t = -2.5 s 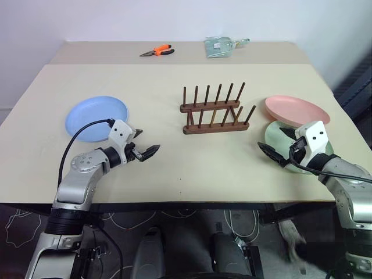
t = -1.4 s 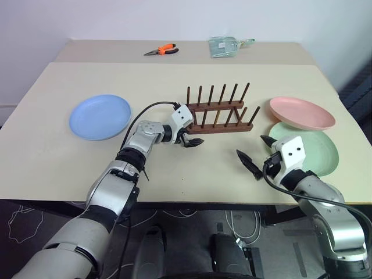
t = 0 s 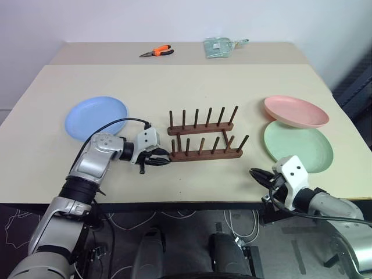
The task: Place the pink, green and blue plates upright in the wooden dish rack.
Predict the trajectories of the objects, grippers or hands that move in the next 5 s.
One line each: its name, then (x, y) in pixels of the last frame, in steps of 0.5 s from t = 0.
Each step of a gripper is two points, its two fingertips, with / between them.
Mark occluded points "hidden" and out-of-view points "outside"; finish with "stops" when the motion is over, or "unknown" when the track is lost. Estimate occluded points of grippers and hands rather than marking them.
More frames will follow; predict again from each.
wooden dish rack: (205, 138) (210, 138) (209, 117) (206, 115) stops
pink plate: (296, 112) (302, 115) (299, 114) (297, 112) (296, 112) (304, 96) (274, 40) (255, 60) (245, 74) (243, 91) (240, 94)
green plate: (298, 146) (303, 149) (301, 148) (299, 147) (298, 146) (301, 148) (301, 148) (301, 148) (301, 148) (303, 148) (303, 137)
blue plate: (96, 119) (103, 117) (101, 118) (97, 119) stops
left gripper: (169, 153)/(171, 162) (181, 168)/(183, 171) (187, 137)/(188, 139) (183, 147)/(185, 150) (209, 162)/(210, 165) (207, 163)/(208, 167) (195, 153)/(196, 157) (194, 151)/(195, 155) (193, 151)/(194, 155) (190, 153)/(191, 156) (193, 152)/(194, 155)
right gripper: (249, 171)/(251, 169) (239, 162)/(242, 159) (237, 138)/(241, 135) (243, 142)/(261, 124) (296, 131)/(309, 117) (292, 127)/(295, 125) (262, 72)/(269, 69) (252, 80)/(258, 77) (251, 92)/(258, 87) (272, 120)/(290, 105) (275, 138)/(290, 125)

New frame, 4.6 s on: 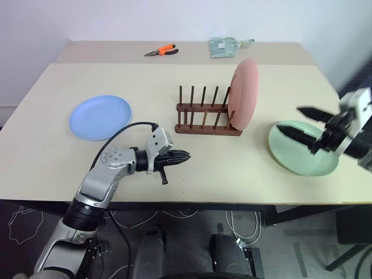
green plate: (303, 148) (304, 133) (309, 116) (254, 34) (219, 43) (214, 65) (209, 87) (212, 92) stops
blue plate: (101, 117) (98, 118) (96, 119) (96, 119) (96, 119) (94, 119) (93, 119) (97, 118) (107, 105) (126, 80) (142, 62)
left gripper: (189, 153)/(191, 156) (193, 152)/(194, 155) (193, 152)/(195, 156) (177, 138)/(178, 141) (154, 127)/(160, 132) (131, 115)/(146, 121) (108, 103)/(131, 111) (72, 115)/(89, 118) (86, 111)/(89, 114) (76, 74)/(83, 76) (44, 47)/(60, 45)
right gripper: (276, 126)/(296, 108) (277, 136)/(290, 125) (288, 126)/(292, 123) (261, 21)/(267, 21) (225, 14)/(235, 4) (212, 35)/(230, 12) (200, 55)/(225, 19) (174, 122)/(186, 85) (170, 128)/(181, 94) (169, 119)/(178, 89) (164, 101)/(171, 84)

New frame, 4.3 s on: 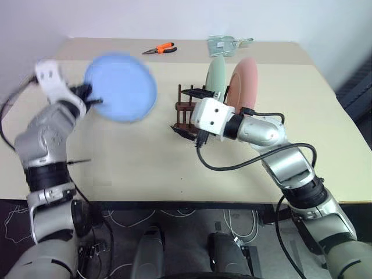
green plate: (215, 92) (214, 92) (212, 91) (211, 91) (211, 91) (214, 92) (223, 93) (223, 93) (223, 93) (220, 93) (217, 92)
blue plate: (120, 87) (136, 69) (151, 51) (169, 56) (184, 72) (188, 82) (181, 91) (181, 91) (181, 91) (183, 91) (186, 91)
left gripper: (89, 85)/(92, 89) (57, 58)/(69, 58) (24, 31)/(47, 26) (67, 68)/(88, 69) (128, 120)/(142, 130) (140, 126)/(152, 137) (146, 128)/(158, 140) (164, 134)/(174, 148) (181, 140)/(189, 157) (180, 140)/(188, 156) (177, 140)/(186, 155)
right gripper: (170, 126)/(181, 91) (166, 108)/(174, 86) (162, 91)/(167, 82) (167, 82)/(171, 80) (175, 80)/(180, 79) (176, 71)/(188, 67) (183, 68)/(211, 49) (209, 94)/(224, 84) (235, 121)/(238, 119) (235, 118)/(238, 115) (237, 115)/(239, 112)

